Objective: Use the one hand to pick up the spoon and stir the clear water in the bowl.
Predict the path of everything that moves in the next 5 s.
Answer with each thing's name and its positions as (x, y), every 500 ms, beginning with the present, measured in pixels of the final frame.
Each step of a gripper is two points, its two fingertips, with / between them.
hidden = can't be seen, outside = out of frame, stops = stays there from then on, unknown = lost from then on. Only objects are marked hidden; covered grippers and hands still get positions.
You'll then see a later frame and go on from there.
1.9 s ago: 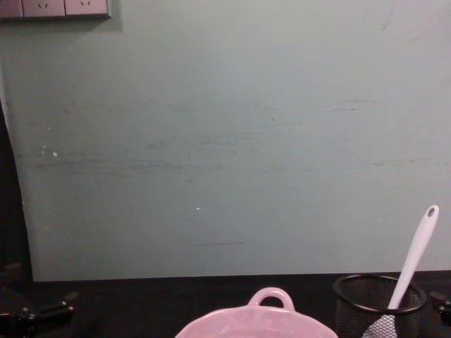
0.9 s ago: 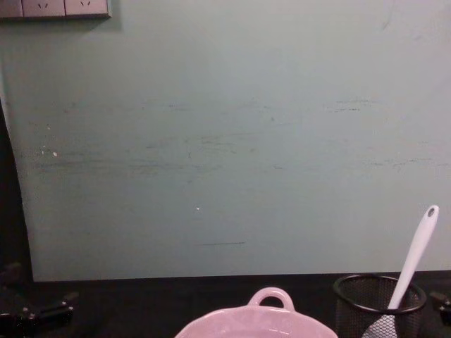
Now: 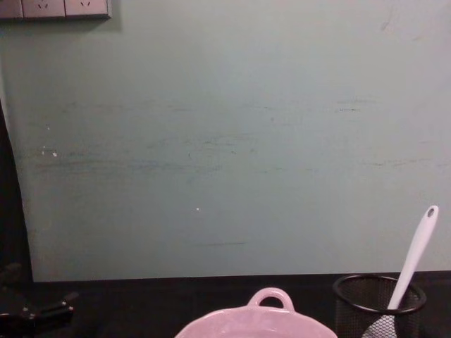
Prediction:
white silicone spatula: (398, 295) (398, 295) (398, 295) (398, 295) (398, 295) (398, 295) (406, 273) (413, 251) (367, 238) (307, 226) (274, 256)
robot's right gripper: outside outside (423, 211)/outside (392, 219)/(433, 244) (393, 219)/(431, 242) (402, 225)/(422, 237) (412, 230)/(418, 233) (419, 191)/(425, 194) (415, 90)/(421, 91) (305, 94)/(311, 94) (269, 192)/(275, 189)

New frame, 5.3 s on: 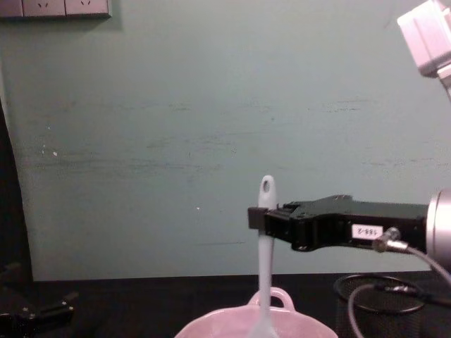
white silicone spatula: (265, 291) (220, 296) (247, 274) (228, 290) (209, 307) (238, 292) (280, 270) (267, 303) (216, 304) (263, 288) (294, 283)
robot's right gripper: (255, 215)/(261, 213) (213, 226)/(220, 224) (234, 206)/(241, 204) (265, 213)/(272, 210) (208, 232)/(215, 230) (208, 215)/(216, 213) (267, 203)/(274, 200) (257, 223)/(264, 220) (204, 228)/(212, 226) (249, 203)/(256, 201) (289, 207)/(296, 204)

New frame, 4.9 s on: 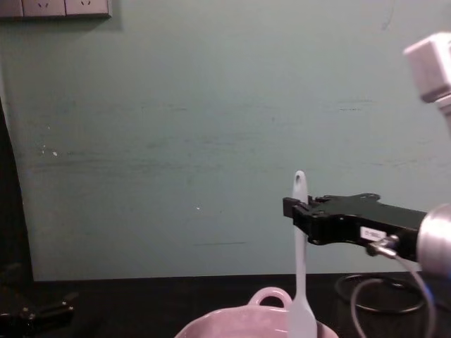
white silicone spatula: (301, 275) (264, 309) (216, 304) (234, 304) (252, 304) (248, 301) (214, 296) (260, 271) (275, 295) (239, 309) (226, 295)
robot's right gripper: (289, 205)/(296, 202) (247, 234)/(255, 231) (201, 233)/(209, 230) (241, 209)/(249, 206) (275, 216)/(282, 213) (219, 236)/(228, 233) (198, 226)/(206, 223) (245, 202)/(253, 200) (273, 218)/(281, 216) (215, 239)/(224, 237) (204, 218)/(213, 216)

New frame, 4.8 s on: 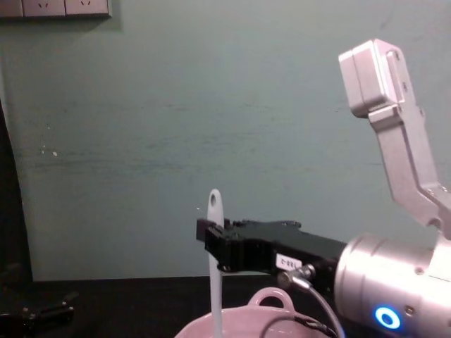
white silicone spatula: (216, 305) (242, 280) (267, 279) (266, 290) (226, 295) (257, 274) (288, 280) (249, 298) (228, 285) (275, 276) (286, 288)
robot's right gripper: (203, 229)/(212, 227) (225, 207)/(233, 206) (265, 201)/(273, 199) (256, 214)/(264, 211) (207, 227)/(216, 225) (244, 204)/(251, 203) (281, 203)/(289, 201) (240, 222)/(248, 220) (208, 215)/(216, 213) (266, 199)/(273, 198) (289, 212)/(298, 210)

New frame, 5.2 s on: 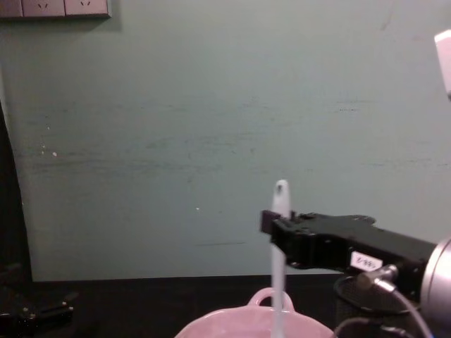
white silicone spatula: (278, 297) (276, 287) (274, 277) (271, 282) (268, 297) (311, 243) (366, 206) (415, 198) (402, 240) (403, 268) (401, 281)
robot's right gripper: (270, 219)/(278, 217) (204, 233)/(213, 231) (242, 210)/(250, 208) (281, 207)/(289, 205) (261, 220)/(269, 220) (317, 165)/(325, 167) (391, 99)/(399, 103) outside (423, 170)/(430, 174) (428, 197)/(435, 201) (422, 214)/(429, 219)

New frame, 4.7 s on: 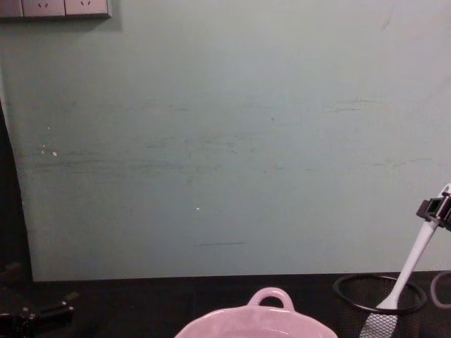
white silicone spatula: (404, 277) (400, 284) (395, 291) (393, 293) (393, 293) (394, 293) (401, 289) (396, 285) (397, 288) (398, 292) (399, 295)
robot's right gripper: (426, 207)/(434, 211) (419, 219)/(427, 223) (413, 226)/(420, 230) (410, 228)/(418, 232) (411, 228)/(418, 232) (411, 228)/(419, 232) (418, 224)/(426, 228) (415, 220)/(423, 224) (412, 219)/(423, 225) (398, 212)/(433, 230) (412, 204)/outside

